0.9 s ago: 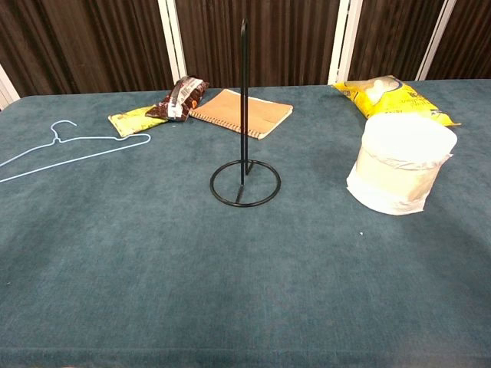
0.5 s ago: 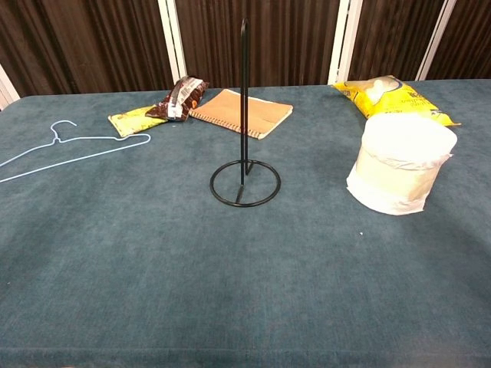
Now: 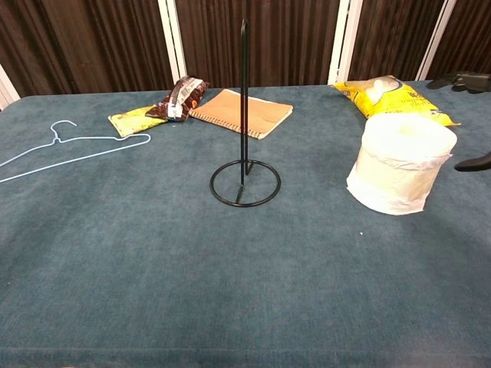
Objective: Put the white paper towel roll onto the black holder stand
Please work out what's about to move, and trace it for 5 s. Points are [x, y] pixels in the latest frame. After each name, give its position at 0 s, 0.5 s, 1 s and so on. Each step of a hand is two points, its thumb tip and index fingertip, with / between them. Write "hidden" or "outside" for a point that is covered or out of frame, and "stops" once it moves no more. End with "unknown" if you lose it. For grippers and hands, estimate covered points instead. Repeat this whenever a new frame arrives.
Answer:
white paper towel roll: [400, 163] [400, 163] [398, 164] [395, 135] [370, 61] [285, 8] [233, 0] [235, 0] [241, 0] [250, 0] [258, 26]
five-fingered robot hand: [455, 167]/[427, 86] [425, 166]/[405, 100] [414, 173]/[400, 112] [408, 148]/[404, 88] [392, 65]/[398, 19] [302, 8]/[312, 0] [245, 0]/[258, 0] [246, 0]/[259, 0] [252, 0]/[265, 0] [258, 0]/[274, 0] [261, 24]/[278, 0]

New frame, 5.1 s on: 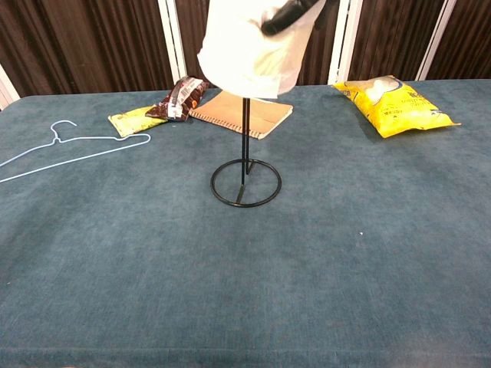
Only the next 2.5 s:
white paper towel roll: [259, 32] [269, 78] [275, 101] [257, 149] stops
black wire holder stand: [246, 123] [258, 117] [263, 115] [256, 117] stops
five-fingered robot hand: [262, 30]/[278, 0] [271, 84]/[285, 24] [276, 107]/[289, 46] [292, 97]/[291, 45] [433, 133]/[409, 37] outside

